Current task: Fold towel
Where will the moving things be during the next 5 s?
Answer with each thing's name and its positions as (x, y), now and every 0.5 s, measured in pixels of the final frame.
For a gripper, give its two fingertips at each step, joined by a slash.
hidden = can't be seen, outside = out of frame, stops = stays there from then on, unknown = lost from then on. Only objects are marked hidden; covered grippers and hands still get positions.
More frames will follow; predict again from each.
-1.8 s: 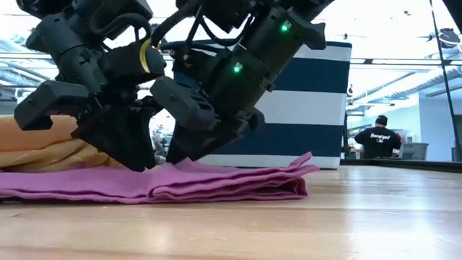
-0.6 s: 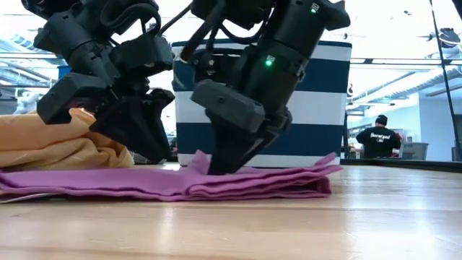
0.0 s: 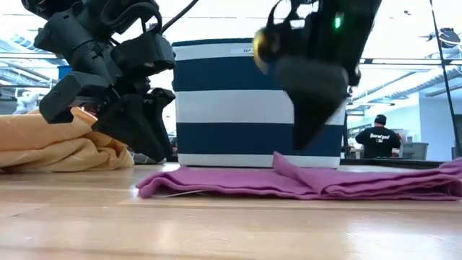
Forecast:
purple cloth napkin: (307, 182) (307, 182) (307, 182) (309, 180) (305, 169) (295, 149) (296, 148) (296, 147) (296, 147) (300, 146) (314, 146)
robot's left gripper: (170, 154)/(161, 158) (153, 159)/(139, 160) (141, 159)/(124, 160) (142, 158)/(125, 159) (156, 139)/(138, 139) (198, 111)/(187, 113) (195, 128)/(167, 138) (211, 153)/(203, 172) (203, 162)/(198, 172) (216, 130)/(216, 130) (245, 106)/(245, 106)
robot's right gripper: (297, 152)/(306, 142) (175, 118)/(192, 123) (144, 156)/(164, 154) (166, 189)/(176, 182) (193, 110)/(193, 110) (237, 67)/(237, 67) (238, 67)/(238, 67) (238, 67)/(238, 67) (238, 67)/(238, 67) (226, 63)/(226, 63) (233, 38)/(233, 38)

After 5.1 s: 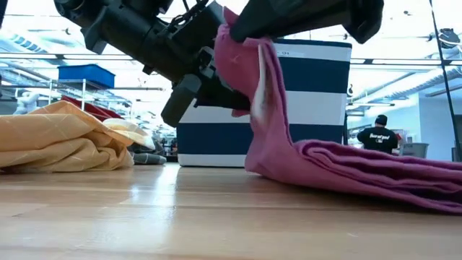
purple cloth napkin: (316, 147) (320, 142) (310, 144) (289, 161) (279, 173) (274, 170) (270, 181) (266, 195) stops
robot's left gripper: (249, 104)/(249, 104) (262, 97)/(262, 97) (263, 95)/(263, 95) (246, 121)/(246, 121) (257, 111)/(257, 111) (255, 119)/(255, 119) (255, 123)/(255, 123) (255, 122)/(255, 122) (255, 120)/(255, 120) (254, 122)/(254, 122) (253, 123)/(253, 123)
robot's right gripper: (239, 37)/(239, 37) (254, 30)/(254, 30) outside outside (129, 19)/(129, 19) outside (179, 66)/(186, 82) (210, 64)/(213, 76) outside outside outside

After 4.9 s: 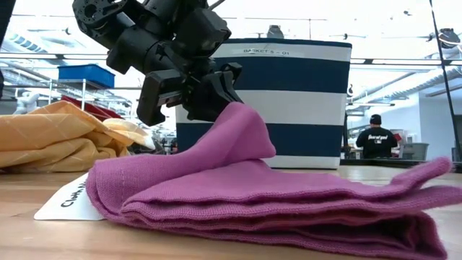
purple cloth napkin: (266, 195) (266, 196) (267, 198) (264, 196) (261, 194) (257, 192) (255, 192) (254, 193) (254, 194) (254, 194) (251, 191)
robot's left gripper: (253, 124)/(253, 124) (261, 144)/(260, 144) (290, 121)/(283, 128) (299, 121)/(293, 130) (314, 134)/(308, 147) (313, 135)/(309, 148) (312, 129)/(306, 142) (295, 133)/(281, 148) (257, 141)/(247, 148) (193, 135)/(172, 123) (147, 166)/(121, 142)
robot's right gripper: outside outside/(309, 25) (332, 142)/(315, 152) (320, 182)/(309, 187) (314, 184)/(307, 189) (310, 186)/(306, 189) (312, 189)/(308, 193) stops

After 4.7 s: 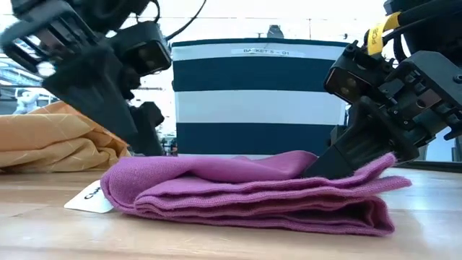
purple cloth napkin: (253, 194) (249, 189) (245, 185) (242, 180) (244, 169) (256, 189) (255, 188) (254, 187) (271, 185) (358, 179) (424, 178)
robot's left gripper: (158, 156)/(129, 137) (149, 183)/(128, 166) (153, 179)/(129, 152) (172, 142)/(149, 105) (214, 126)/(187, 85) (223, 116)/(189, 72) (226, 150)/(205, 132) (233, 151)/(214, 149) (214, 159)/(195, 160) (211, 149)/(191, 149) (214, 149)/(196, 151)
robot's right gripper: (311, 192)/(307, 194) (308, 190)/(304, 193) (302, 188)/(300, 190) (302, 188)/(300, 190) (301, 188)/(299, 190) (305, 179)/(302, 182) (369, 112)/(356, 127) (301, 134)/(293, 141) (272, 201)/(269, 197) (401, 189)/(388, 186) outside

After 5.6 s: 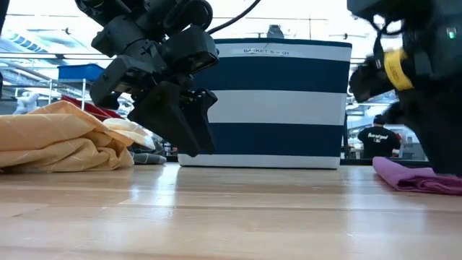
purple cloth napkin: (439, 179) (453, 173) stops
orange checked towel: (51, 142) (51, 142) (51, 142) (51, 142) (51, 142) (52, 142) (79, 113) (97, 87) (87, 77) stops
robot's left gripper: (212, 151)/(194, 154) (211, 152)/(192, 155) (212, 152)/(195, 155) (184, 97)/(171, 97) (140, 122)/(125, 132) (143, 125)/(137, 135) (149, 121)/(149, 121) outside outside outside outside
robot's right gripper: outside/(452, 184) outside outside (366, 133)/(357, 131) (275, 97)/(274, 96) (264, 90)/(263, 90) (258, 82)/(258, 83) (242, 70)/(244, 70) (205, 35)/(210, 40) (188, 121)/(197, 121) (169, 137)/(178, 137)

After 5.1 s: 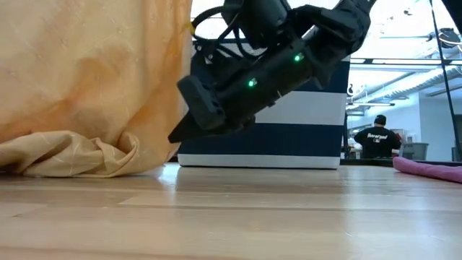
orange checked towel: (88, 75) (90, 74) (206, 67) (284, 59) (267, 80) (231, 108) (206, 124) (205, 124) (205, 124) (212, 121) (227, 109)
robot's right gripper: (171, 140)/(178, 140) (186, 76)/(186, 76) outside outside outside (337, 7)/(334, 10) (371, 91)/(366, 93) (378, 183)/(374, 180) (372, 182)/(372, 182) (352, 57)/(352, 57) outside

